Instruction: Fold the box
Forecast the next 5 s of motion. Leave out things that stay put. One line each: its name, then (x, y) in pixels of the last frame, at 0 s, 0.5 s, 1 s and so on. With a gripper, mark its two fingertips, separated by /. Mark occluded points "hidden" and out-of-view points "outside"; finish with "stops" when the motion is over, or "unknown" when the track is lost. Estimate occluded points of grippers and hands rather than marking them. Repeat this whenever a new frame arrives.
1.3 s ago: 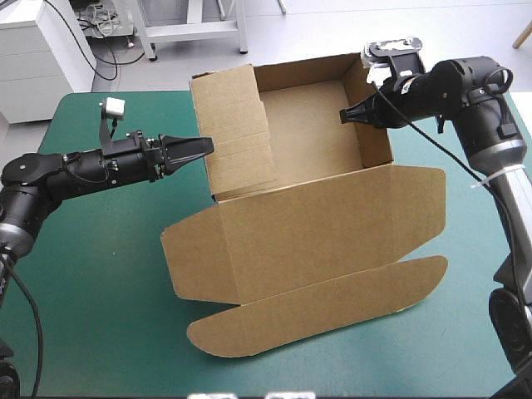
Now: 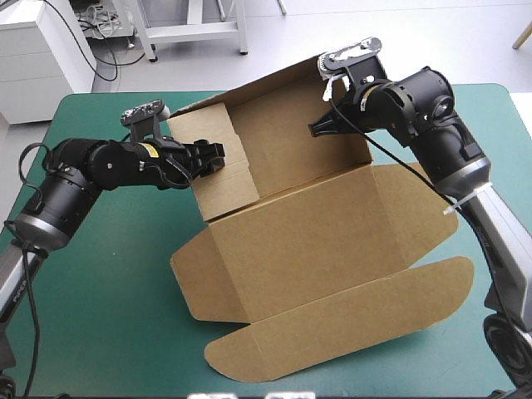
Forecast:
brown cardboard box: (320, 226) (324, 222) (319, 225) (301, 238) (295, 249) (302, 259) (308, 266) stops
left gripper: (221, 161)/(224, 164) (222, 161)/(225, 163) (221, 163)/(225, 164) (216, 167)/(221, 168) (215, 174)/(227, 175) (221, 184)/(247, 186) (227, 177)/(263, 179) (223, 124)/(257, 127) (195, 70)/(223, 78) (124, 120)/(162, 132) (99, 199)/(127, 210)
right gripper: (347, 130)/(352, 128) (350, 127)/(356, 125) (353, 133)/(360, 132) (358, 155)/(365, 154) (358, 172)/(373, 171) (352, 185)/(386, 183) (349, 183)/(395, 180) (358, 156)/(400, 153) (380, 167)/(416, 162) (367, 178)/(407, 174) (348, 196)/(396, 194)

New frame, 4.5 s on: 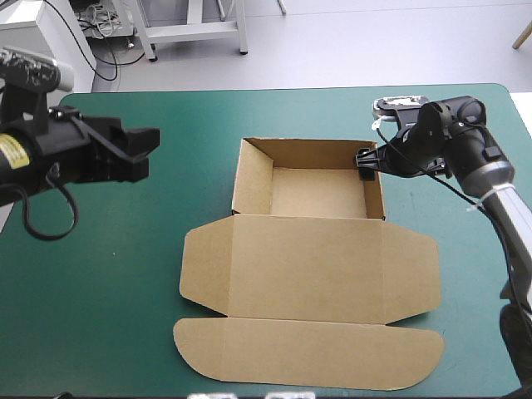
brown cardboard box: (308, 266) (308, 266) (309, 266) (331, 263) (384, 252) (438, 242) (469, 236) stops
left gripper: (119, 124)/(158, 136) (98, 204)/(125, 215) (94, 216)/(112, 224) (96, 217)/(111, 224) (97, 217)/(111, 224) (98, 218)/(112, 224) (95, 216)/(109, 223) (87, 213)/(102, 220) (89, 230)/(102, 237) (97, 261)/(108, 267) (106, 292)/(114, 297)
right gripper: (366, 179)/(407, 175) (347, 198)/(395, 196) (356, 199)/(385, 198) (369, 200)/(376, 199) outside outside outside (521, 152)/(530, 160) (509, 179)/(519, 186) (489, 225)/(497, 227) (468, 270)/(475, 269)

